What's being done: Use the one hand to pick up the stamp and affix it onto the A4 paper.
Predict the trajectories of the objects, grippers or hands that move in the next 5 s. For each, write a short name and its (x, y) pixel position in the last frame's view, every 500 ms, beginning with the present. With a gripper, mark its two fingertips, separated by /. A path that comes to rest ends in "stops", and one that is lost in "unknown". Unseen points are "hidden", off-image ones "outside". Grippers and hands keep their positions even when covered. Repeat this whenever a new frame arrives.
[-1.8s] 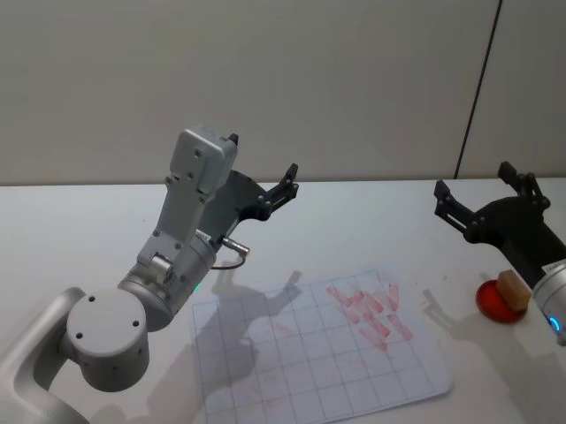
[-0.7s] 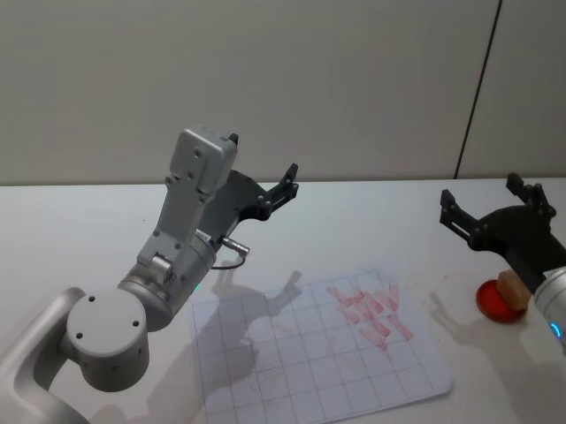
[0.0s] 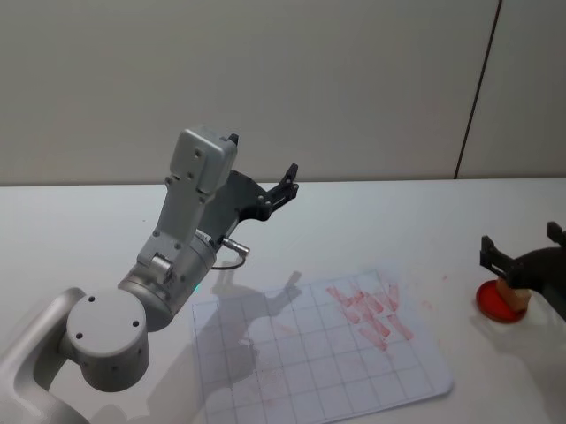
wooden block stamp: (513, 291) (513, 291) (513, 291) (511, 287) (510, 285) (507, 290) (505, 290) (498, 269) (470, 230) (419, 246) (399, 264)
robot's right gripper: (485, 245)/(546, 231) (486, 274)/(543, 259) (487, 286)/(532, 272) (500, 290)/(521, 284) (499, 283)/(512, 279) (497, 290)/(509, 287) (495, 295)/(507, 292) (492, 267)/(505, 264) (465, 226)/(477, 221) (410, 250)/(421, 244) (391, 265)/(402, 258)

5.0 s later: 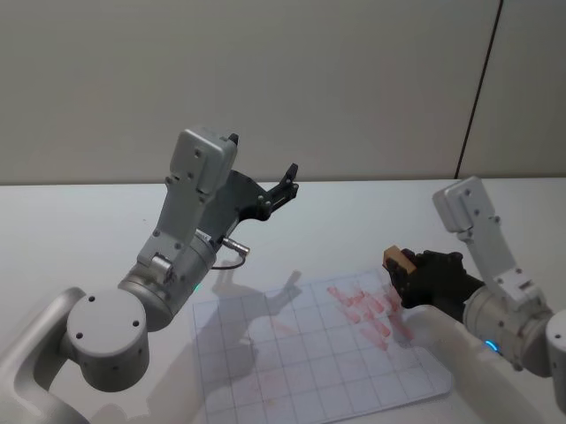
wooden block stamp: (399, 264) (375, 272) (360, 279) (358, 278) (353, 265) (365, 226) (421, 218) (481, 244) (502, 270) (509, 289) (510, 293)
white gridded paper: (314, 350) (314, 349) (312, 348) (310, 345) (303, 340) stops
robot's right gripper: (391, 265)/(402, 258) (364, 275)/(374, 268) (353, 282)/(362, 275) (350, 283)/(360, 277) (345, 272)/(355, 267) (349, 219)/(360, 213) (413, 217)/(425, 211) (477, 244)/(489, 239) (494, 271)/(506, 266) (495, 291)/(514, 284) (488, 284)/(531, 268)

